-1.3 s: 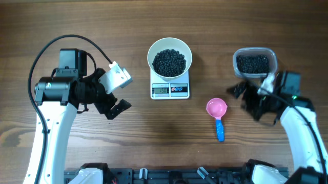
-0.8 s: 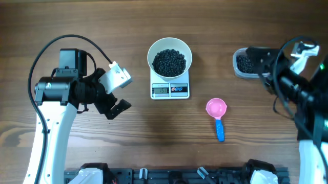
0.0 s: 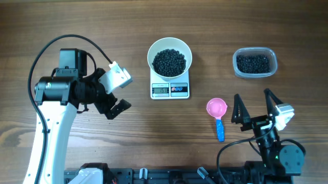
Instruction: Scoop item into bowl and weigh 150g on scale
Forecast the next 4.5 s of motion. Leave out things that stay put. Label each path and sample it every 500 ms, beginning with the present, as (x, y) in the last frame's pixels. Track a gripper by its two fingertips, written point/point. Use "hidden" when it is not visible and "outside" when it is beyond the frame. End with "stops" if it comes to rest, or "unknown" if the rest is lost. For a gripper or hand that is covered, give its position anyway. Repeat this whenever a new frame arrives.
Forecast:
robot's left gripper: (115, 84)/(130, 106) (115, 84)/(130, 106) (115, 84)/(130, 106) (116, 84)/(129, 105) (107, 85)/(131, 105) (89, 101)/(117, 105) (93, 96)/(119, 98) stops
robot's right gripper: (237, 94)/(265, 89) (233, 95)/(261, 90) (229, 96)/(257, 91) stops

